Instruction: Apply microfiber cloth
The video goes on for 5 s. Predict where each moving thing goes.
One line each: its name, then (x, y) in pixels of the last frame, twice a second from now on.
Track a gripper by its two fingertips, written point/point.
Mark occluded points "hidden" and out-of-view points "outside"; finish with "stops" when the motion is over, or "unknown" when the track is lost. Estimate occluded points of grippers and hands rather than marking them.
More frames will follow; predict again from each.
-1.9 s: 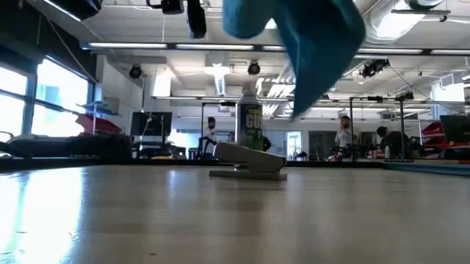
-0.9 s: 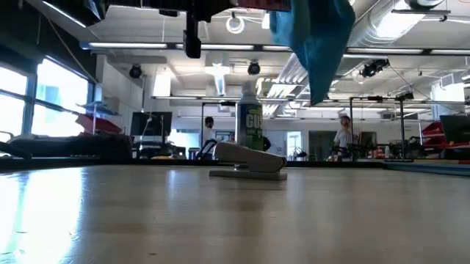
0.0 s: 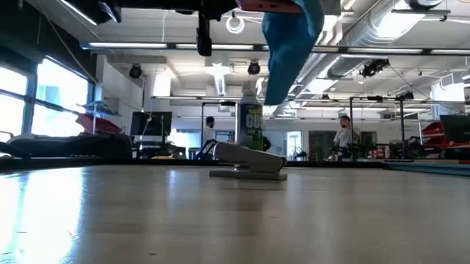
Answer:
blue microfiber cloth: (292, 29) (286, 32) (304, 51) (350, 88) (340, 71) (329, 54) (308, 44) (303, 48) (310, 54) (314, 62) (318, 71)
phone in pink case: (269, 3) hidden hidden (259, 2) (277, 6) (294, 10) (303, 18) (308, 6) (305, 14) (305, 17) (305, 21)
left gripper: (273, 3)/(273, 0) outside outside outside outside outside (313, 26)/(314, 15) (318, 10)/(319, 0) (315, 20)/(316, 9) (315, 23)/(316, 12) (314, 27)/(316, 16)
right gripper: outside outside outside (324, 31)/(323, 25) outside outside (304, 6)/(307, 1) outside (310, 3)/(313, 0) (311, 11)/(312, 7) (312, 18)/(312, 13)

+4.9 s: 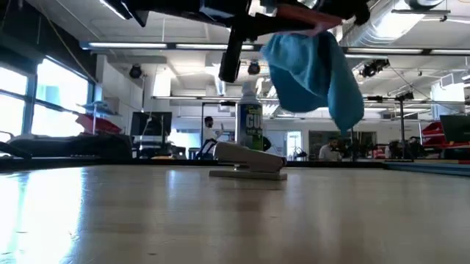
blue microfiber cloth: (317, 69) (320, 77) (327, 77) (334, 78) (328, 76) (347, 59) (346, 61) (338, 70) (334, 69) (377, 63) (359, 68)
phone in pink case: (305, 19) (304, 26) (305, 25) (306, 23) (305, 13) (299, 19) (303, 32) (309, 45) (307, 51) (307, 37) (310, 44)
left gripper: (314, 26)/(316, 15) (314, 32)/(316, 21) (315, 31)/(316, 20) (315, 30)/(316, 19) (319, 13)/(316, 4) (311, 2)/(305, 0) (311, 16)/(307, 20) (314, 35)/(313, 44) (317, 33)/(313, 42) (318, 17)/(314, 26) (311, 28)/(308, 37)
right gripper: (312, 18)/(311, 12) (314, 22)/(313, 16) (317, 21)/(316, 15) (321, 20)/(320, 14) (323, 17)/(321, 11) outside outside (313, 23)/(312, 17) (323, 19)/(321, 13) (360, 11)/(359, 6) (338, 13)/(336, 7)

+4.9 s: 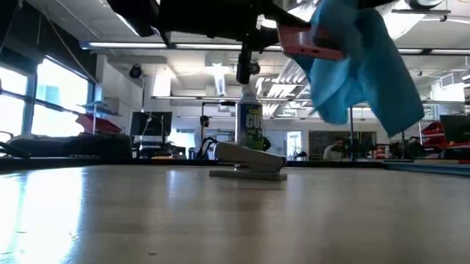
blue microfiber cloth: (360, 65) (354, 80) (347, 77) (336, 67) (317, 66) (327, 65) (386, 107) (345, 158) stops
phone in pink case: (311, 42) (307, 52) (307, 43) (308, 35) (308, 46) (301, 32) (293, 23) (301, 2) (301, 0) (297, 0) hidden
left gripper: (311, 26)/(308, 35) (312, 35)/(308, 45) (314, 25)/(311, 34) (315, 15)/(313, 25) (313, 26)/(311, 36) (305, 16)/(303, 26) (299, 7)/(295, 15) outside outside outside outside
right gripper: (341, 10)/(339, 4) (325, 22)/(324, 16) (328, 17)/(327, 11) (329, 6)/(328, 1) (305, 4)/(305, 0) (312, 10)/(311, 4) (379, 40)/(372, 34) (334, 16)/(332, 6) (344, 13)/(338, 6) (332, 11)/(324, 6) (331, 7)/(324, 3)

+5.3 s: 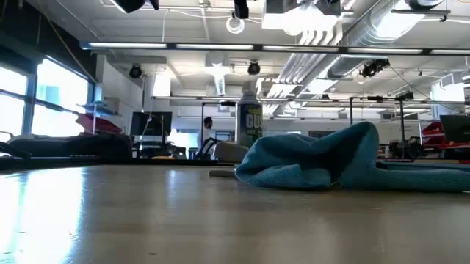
blue microfiber cloth: (345, 162) (345, 162) (345, 162) (345, 162) (345, 164) (345, 164) (345, 164) (352, 168) (297, 88) (284, 70) (281, 53)
phone in pink case: hidden hidden hidden (248, 59) (244, 62) (242, 65) (240, 67) (239, 68) (240, 65) (247, 53) (253, 59)
left gripper: outside outside outside (260, 63)/(254, 62) (258, 66)/(251, 64) (255, 69)/(249, 67) (254, 71)/(248, 69) (252, 72)/(245, 70) (256, 67)/(249, 66) (258, 48)/(254, 55) (263, 51)/(258, 59)
right gripper: (330, 4)/(324, 0) (332, 10)/(325, 5) (318, 84)/(311, 78) (307, 128)/(300, 122) (308, 54)/(304, 48) (314, 47)/(310, 42) (319, 142)/(310, 133) (320, 169)/(314, 165) (283, 23)/(281, 18) (240, 21)/(239, 16) (238, 16)/(238, 11)

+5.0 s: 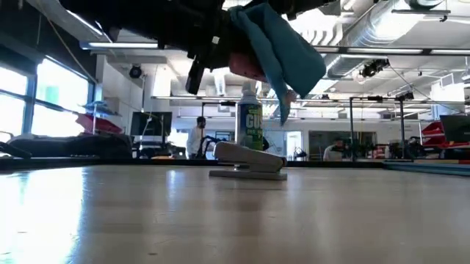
blue microfiber cloth: (281, 53) (288, 70) (287, 61) (287, 58) (289, 63) (294, 65) (311, 49) (324, 22) (323, 20) (318, 25) (314, 30)
phone in pink case: (253, 59) (252, 54) (253, 52) (256, 52) (261, 55) (266, 53) (274, 39) hidden hidden hidden hidden
left gripper: (263, 51)/(258, 59) (261, 47)/(257, 54) (262, 45)/(258, 52) (262, 47)/(259, 51) (260, 57)/(261, 53) (261, 61)/(264, 51) (270, 48)/(273, 37) outside outside outside outside
right gripper: (238, 16)/(238, 11) (245, 24)/(245, 19) (243, 14)/(243, 9) (247, 9)/(247, 4) (258, 11)/(257, 6) (264, 14)/(262, 9) (250, 21)/(249, 15) outside outside outside outside

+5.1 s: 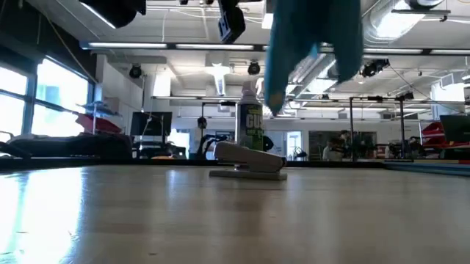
blue microfiber cloth: (313, 31) (303, 25) (312, 14) (314, 7) (317, 13) (311, 27) (317, 31) (305, 59) (401, 132) (422, 157) (422, 157)
phone in pink case: hidden (275, 2) hidden hidden (275, 2) (276, 2) (278, 9) hidden (202, 45) (139, 82) (117, 118)
left gripper: outside (278, 7)/(279, 0) (279, 1)/(280, 0) outside (276, 3)/(278, 0) (276, 1)/(278, 0) (281, 11)/(281, 3) (260, 32)/(259, 23) (204, 63)/(200, 57) (141, 98)/(139, 91) (109, 132)/(111, 125)
right gripper: outside outside outside outside outside outside outside outside (389, 94)/(382, 89) (442, 141)/(435, 136) (428, 125)/(418, 121)

